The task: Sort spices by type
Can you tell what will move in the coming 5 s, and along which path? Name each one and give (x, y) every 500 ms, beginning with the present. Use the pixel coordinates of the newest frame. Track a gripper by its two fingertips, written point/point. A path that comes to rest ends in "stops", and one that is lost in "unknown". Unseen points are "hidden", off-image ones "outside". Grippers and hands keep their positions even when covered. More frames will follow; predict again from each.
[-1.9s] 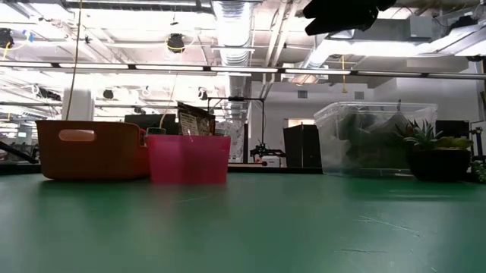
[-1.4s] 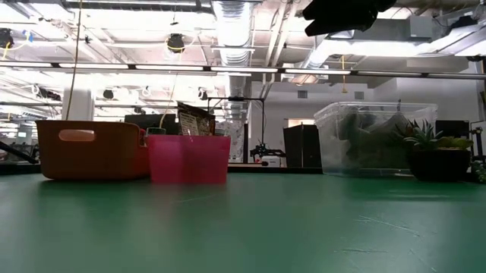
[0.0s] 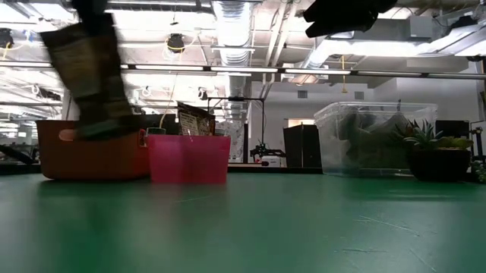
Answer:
brown spice pouch: (90, 79) (128, 70) (160, 65) (168, 71) (169, 75) (162, 111) (174, 130) (175, 141) stops
robot's left gripper: (90, 36)/(90, 36) (168, 28)/(168, 28) (165, 34)/(165, 34) (167, 41)/(167, 41) (169, 47)/(169, 47) (168, 76)/(168, 76) (169, 98)/(169, 98) (163, 107)/(163, 107) (168, 107)/(156, 107) (175, 81)/(161, 82) (148, 52)/(134, 50)
robot's right gripper: (305, 19)/(306, 34) (303, 30)/(305, 40) (292, 49)/(297, 51) (297, 48)/(299, 49) (297, 47)/(299, 49) (296, 46)/(299, 48) stops

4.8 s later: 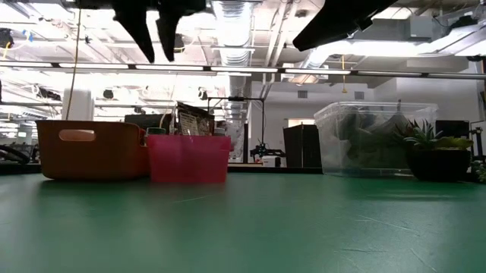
robot's left gripper: (168, 62)/(153, 64) (51, 11)/outside outside outside outside outside outside outside (77, 49)/(49, 35) (176, 63)/(175, 57) (186, 98)/(190, 97)
robot's right gripper: (294, 46)/(297, 49) (292, 46)/(297, 49) (286, 48)/(291, 50) (275, 36)/(282, 38) (275, 36)/(282, 38) (274, 35)/(282, 38) (273, 33)/(281, 36) (273, 33)/(280, 36) (274, 34)/(281, 37) (282, 50)/(288, 51) (292, 56)/(297, 58)

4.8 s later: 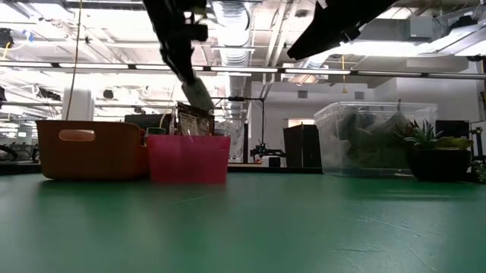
robot's left gripper: (189, 86)/(192, 84) (190, 115)/(194, 115) (190, 131)/(193, 130) (193, 130)/(197, 128) (196, 95)/(199, 93) (183, 52)/(183, 46) (151, 55)/(145, 46) (130, 63)/(114, 48) (122, 90)/(103, 78) (106, 86)/(67, 75) (105, 105)/(69, 103)
robot's right gripper: (287, 55)/(293, 57) (291, 56)/(296, 58) (291, 57)/(296, 58) (291, 56)/(296, 58) (297, 63)/(301, 64) (342, 47)/(344, 57) (370, 64)/(368, 75) (386, 66)/(382, 78) stops

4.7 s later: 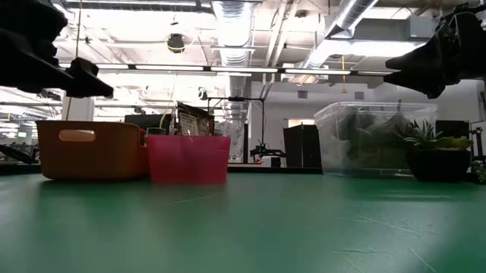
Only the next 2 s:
robot's left gripper: (111, 89)/(76, 82) (99, 121)/(61, 123) (92, 135)/(54, 141) (89, 114)/(47, 113) (91, 97)/(50, 91)

